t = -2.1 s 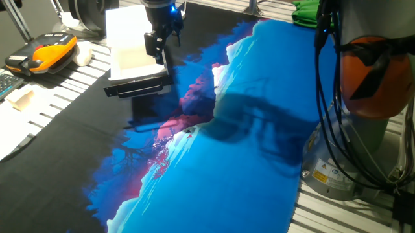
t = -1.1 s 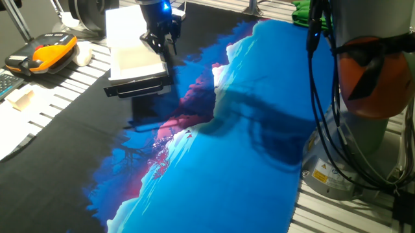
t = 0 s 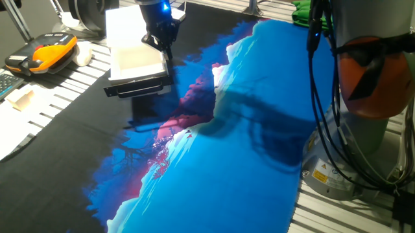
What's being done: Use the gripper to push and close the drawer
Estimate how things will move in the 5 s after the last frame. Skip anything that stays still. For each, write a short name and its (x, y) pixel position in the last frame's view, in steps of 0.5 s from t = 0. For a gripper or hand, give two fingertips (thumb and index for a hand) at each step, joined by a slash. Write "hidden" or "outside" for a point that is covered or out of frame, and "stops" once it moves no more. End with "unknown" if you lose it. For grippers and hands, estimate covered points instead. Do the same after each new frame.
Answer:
gripper: (168, 57)/(168, 57) (165, 58)/(165, 58) (160, 59)/(160, 59) (157, 62)/(157, 62) (153, 69)/(153, 69) (149, 75)/(149, 75) (147, 78)/(147, 78) (145, 81)/(145, 81) (143, 84)/(143, 84) (142, 86)/(142, 86) (141, 89)/(141, 89)

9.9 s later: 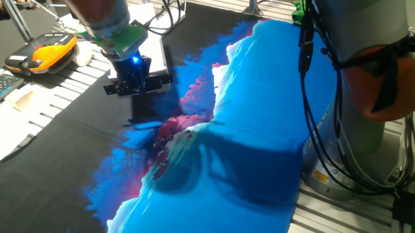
white drawer with black front: (137, 68) (137, 66) (137, 64) (137, 63) (137, 62) (138, 61) (138, 60) stops
gripper: (141, 91)/(141, 91) (141, 88)/(141, 88) (141, 88)/(141, 88) (142, 86)/(142, 86) (142, 83)/(142, 83) stops

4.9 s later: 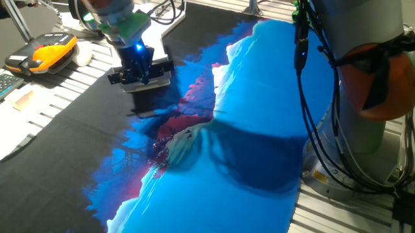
human hand: outside outside outside (29, 2)/(35, 5) (33, 4)/(38, 11) (36, 7)/(42, 14) stops

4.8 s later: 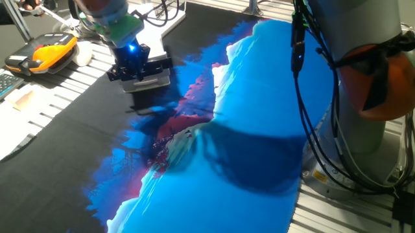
white drawer with black front: (137, 54) (137, 51) (136, 49) (136, 45) (135, 42) stops
human hand: (36, 6)/(41, 14) (35, 5)/(42, 12) (35, 3)/(42, 10) (34, 2)/(42, 8) (34, 1)/(41, 6) (33, 1)/(40, 5) (33, 1)/(40, 5) (33, 1)/(40, 4) (32, 1)/(38, 2) (31, 1)/(38, 2) outside
gripper: (139, 78)/(139, 78) (138, 75)/(138, 75) (139, 69)/(139, 69) (139, 63)/(139, 63) (139, 59)/(139, 59) (139, 55)/(139, 55) (139, 55)/(139, 55) (139, 53)/(139, 53) (135, 49)/(135, 49) (133, 47)/(133, 47) (132, 46)/(132, 46)

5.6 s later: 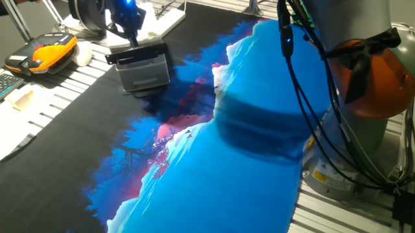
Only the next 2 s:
gripper: (133, 44)/(133, 44) (139, 31)/(139, 31) (139, 26)/(139, 26) stops

